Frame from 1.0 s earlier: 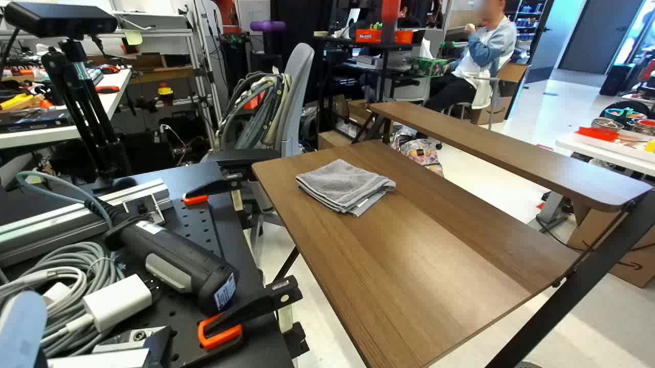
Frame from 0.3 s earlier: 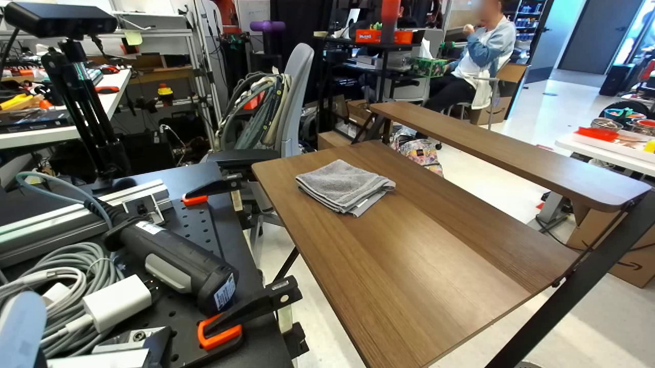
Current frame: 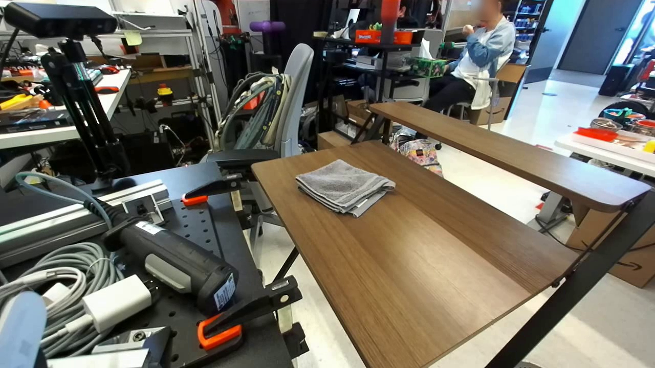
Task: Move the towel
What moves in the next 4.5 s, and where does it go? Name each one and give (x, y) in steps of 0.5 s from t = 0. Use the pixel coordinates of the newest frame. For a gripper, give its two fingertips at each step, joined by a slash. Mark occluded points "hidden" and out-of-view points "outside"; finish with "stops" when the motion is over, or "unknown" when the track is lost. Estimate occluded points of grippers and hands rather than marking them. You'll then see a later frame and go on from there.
folded gray towel: (346, 186) (346, 186) (346, 186) (346, 186) (346, 186) (348, 188) (365, 202) (394, 226) (427, 255) (453, 278)
gripper: outside (301, 66)/(288, 60) (340, 125)/(330, 115) (349, 172)/(339, 161) (346, 181)/(336, 170) (349, 186)/(338, 174) (365, 198)/(353, 184) (394, 231)/(383, 213) (433, 264)/(421, 239) (458, 275)/(443, 245)

